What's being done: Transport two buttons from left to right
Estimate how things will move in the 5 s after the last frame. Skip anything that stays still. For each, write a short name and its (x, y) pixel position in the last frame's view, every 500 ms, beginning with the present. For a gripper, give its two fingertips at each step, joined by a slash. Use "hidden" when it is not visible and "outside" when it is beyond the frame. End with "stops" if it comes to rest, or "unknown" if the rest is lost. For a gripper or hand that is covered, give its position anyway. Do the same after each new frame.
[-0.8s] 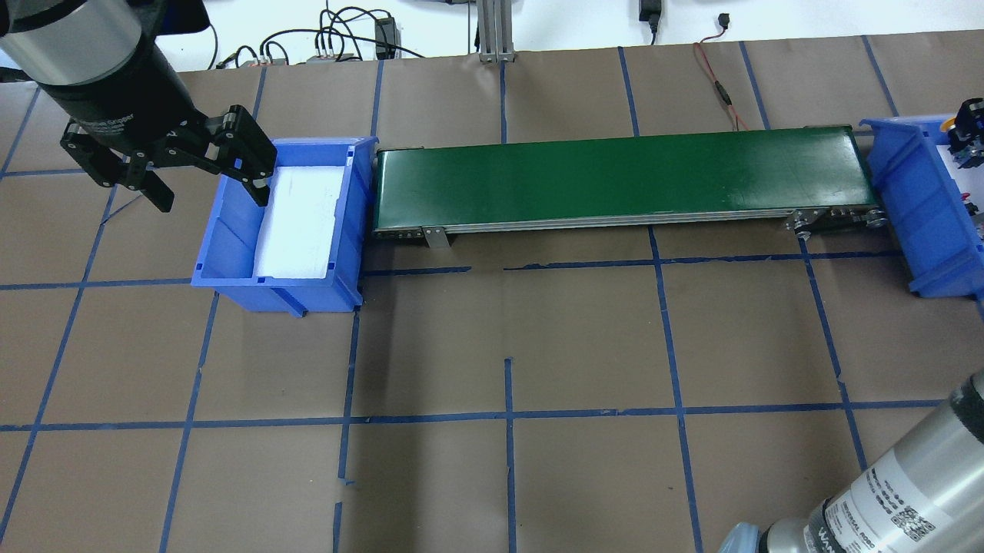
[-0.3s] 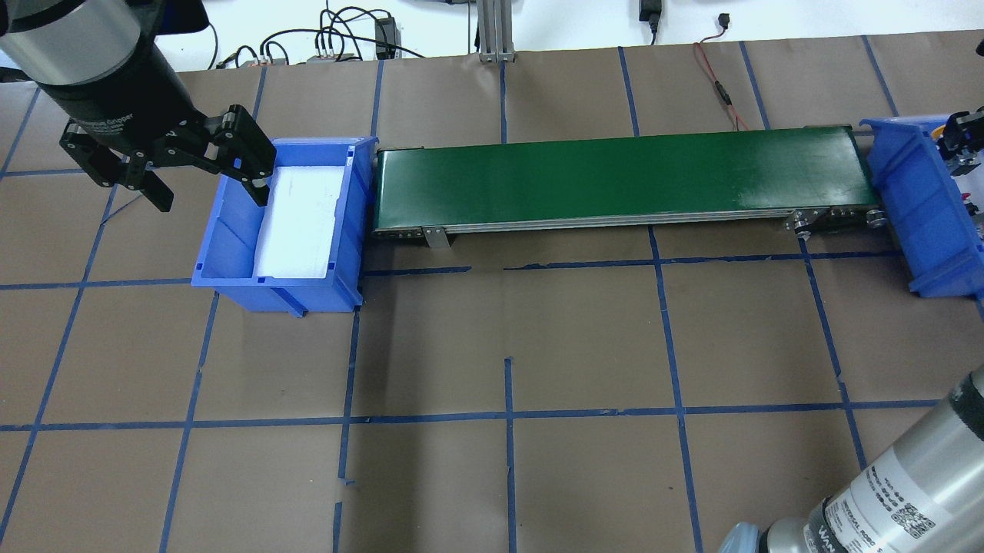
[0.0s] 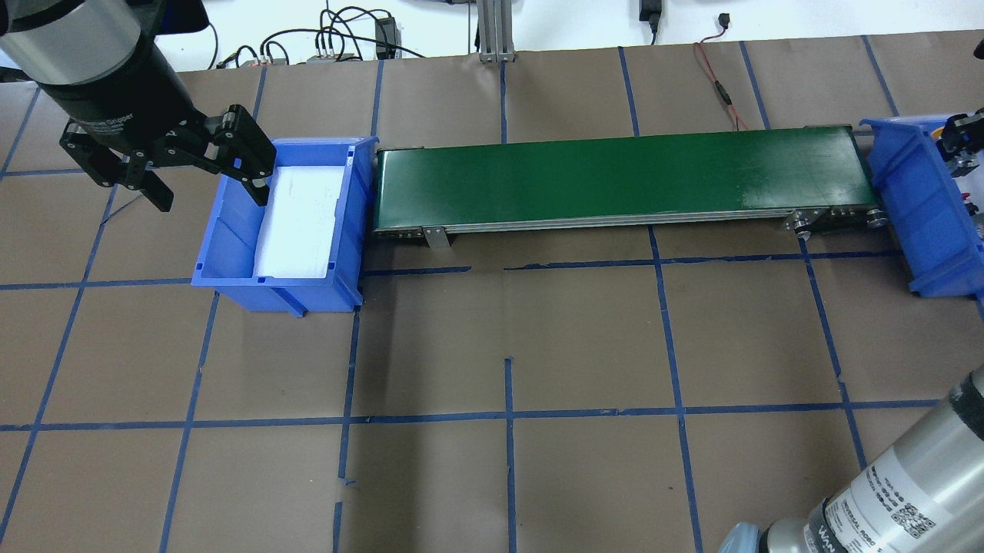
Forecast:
robot's right gripper: (947, 156)/(966, 153) (947, 158)/(968, 155) (946, 153)/(982, 147) (977, 127)/outside outside (979, 75)/outside (874, 67)/(954, 60) (780, 69)/(861, 67) (683, 83)/(766, 80) (649, 97)/(731, 98) (606, 110)/(687, 112)

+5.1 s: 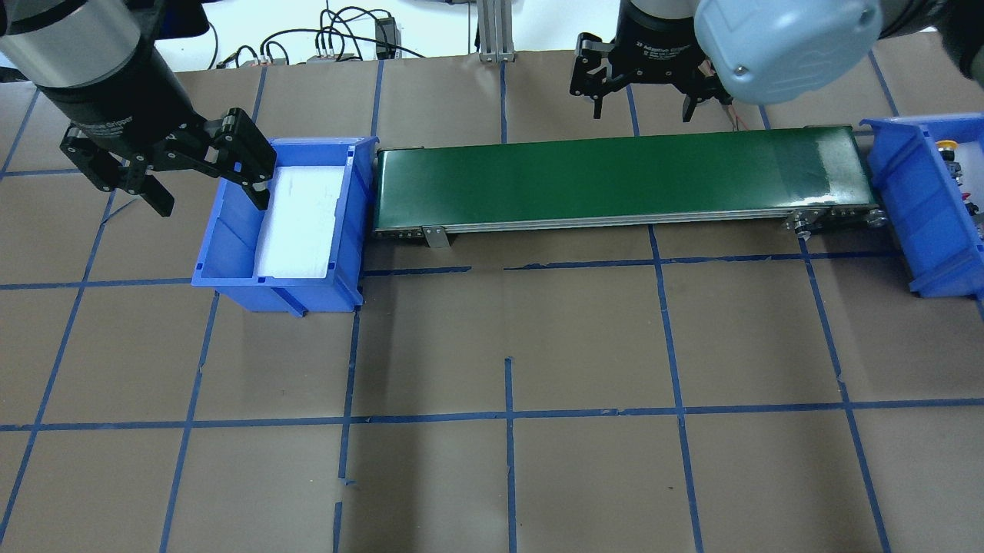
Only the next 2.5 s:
robot's right gripper: (601, 112)/(682, 115) (613, 112)/(694, 114) (676, 101)/(757, 105) stops

